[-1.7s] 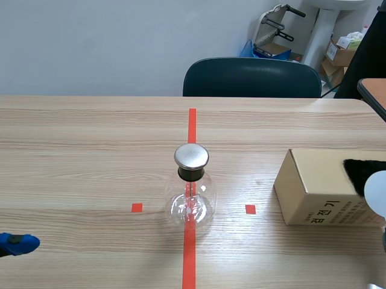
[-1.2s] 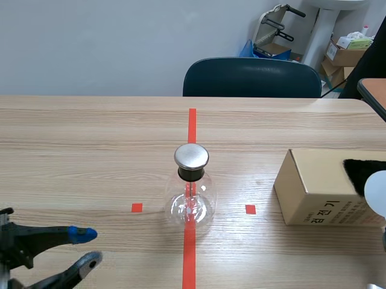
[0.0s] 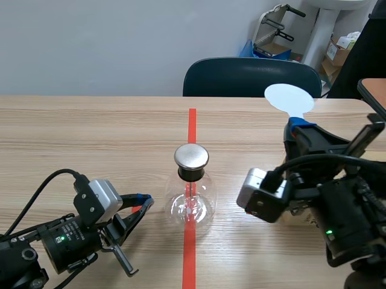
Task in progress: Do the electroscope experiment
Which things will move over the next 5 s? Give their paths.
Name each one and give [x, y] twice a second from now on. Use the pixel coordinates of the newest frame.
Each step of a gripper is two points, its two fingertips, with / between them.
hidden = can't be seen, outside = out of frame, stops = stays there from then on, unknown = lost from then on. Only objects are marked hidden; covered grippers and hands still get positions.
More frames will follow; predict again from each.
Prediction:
white plastic paddle: [290, 104] [285, 118] [279, 131] [278, 133] [278, 132] [278, 132] [278, 132] [278, 132] [278, 132] [277, 132] [275, 132]
robot's right gripper: [292, 130]/[292, 129] [275, 144]/[275, 143] [274, 160]/[275, 159] [274, 158]/[275, 157] stops

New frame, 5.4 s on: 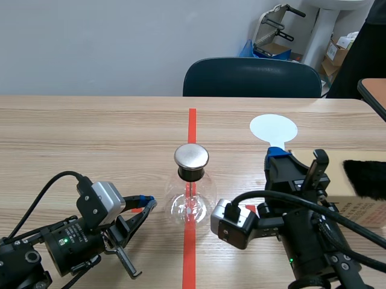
white plastic paddle: [274, 132] [220, 142] [188, 151] [208, 143] [265, 132] [279, 128] [228, 139] [199, 147] [196, 148] [265, 129] [283, 128]
robot's right gripper: [271, 158]/[271, 157] [224, 171]/[224, 170] [200, 181]/[200, 181] [206, 177]/[207, 176] [269, 154]/[270, 153] [288, 153]/[289, 152] [227, 166]/[227, 165] [196, 184]/[196, 184] [207, 177]/[207, 176] [264, 155]/[265, 154] [278, 153]/[279, 153]

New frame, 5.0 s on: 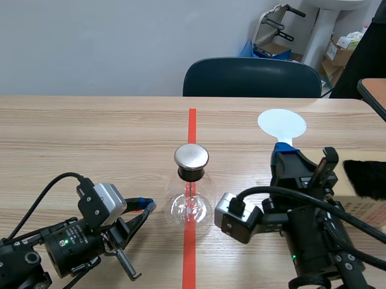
white plastic paddle: [283, 128] [283, 128] [283, 128] [283, 128] [283, 128] [274, 128] [215, 142] [198, 147] [195, 149] stops
robot's right gripper: [278, 153]/[279, 153] [278, 153]/[279, 153] [278, 153]/[279, 153] [278, 153]/[279, 153] [278, 153]/[279, 153] [278, 153]/[278, 153] [219, 170]/[219, 169] [204, 179]/[204, 178] stops

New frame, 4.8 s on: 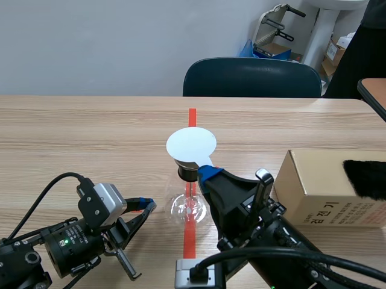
white plastic paddle: [194, 149] [194, 149] [194, 149] [194, 149] [194, 149] [206, 144] [214, 141] [215, 140] [217, 140] [187, 152] [223, 137]
robot's right gripper: [204, 179]/[204, 178] [204, 179]/[204, 178] [204, 179]/[204, 178] [204, 179]/[204, 178] [204, 179]/[204, 178] [204, 179]/[204, 178] [248, 159]/[248, 158] [283, 153]/[284, 152] [223, 168]/[223, 168] [198, 183]/[198, 182] [228, 166]/[228, 165]

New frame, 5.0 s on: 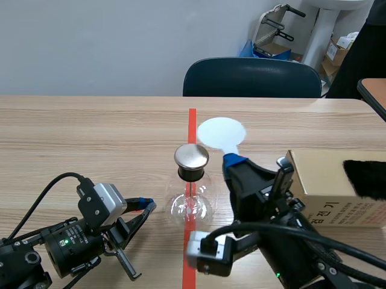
white plastic paddle: [223, 137] [283, 128] [249, 133] [195, 148] [201, 146] [244, 136] [273, 129] [229, 139] [202, 148] [236, 140] [269, 132]
robot's right gripper: [228, 166]/[228, 165] [288, 153]/[288, 152] [248, 159]/[248, 158] [199, 182]/[199, 181] [199, 182]/[199, 182] [250, 158]/[250, 158] [283, 153]/[284, 152] [229, 166]/[229, 165] [194, 186]/[194, 185] [229, 166]/[229, 165] [275, 154]/[275, 153]

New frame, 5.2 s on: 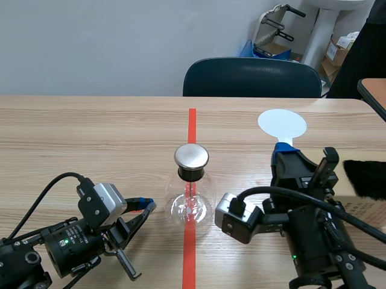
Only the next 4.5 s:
white plastic paddle: [283, 128] [283, 128] [283, 128] [283, 128] [282, 128] [310, 133] [338, 138] [330, 173] [328, 182] [331, 184]
robot's left gripper: [153, 204]/[153, 204] [153, 204]/[153, 204] [153, 204]/[153, 204] [153, 204]/[153, 204] [133, 203]/[143, 218] [100, 210]/[111, 227] [46, 238]/[50, 271] [14, 222]/outside [9, 221]/outside [9, 221]/outside
robot's right gripper: [279, 154]/[279, 153] [279, 154]/[279, 153] [279, 154]/[279, 153] [279, 154]/[279, 153] [278, 153]/[278, 153] [301, 145]/[301, 144] [344, 171]/[344, 170] [330, 201]/[331, 201] [332, 210]/[332, 209] [334, 210]/[335, 208]

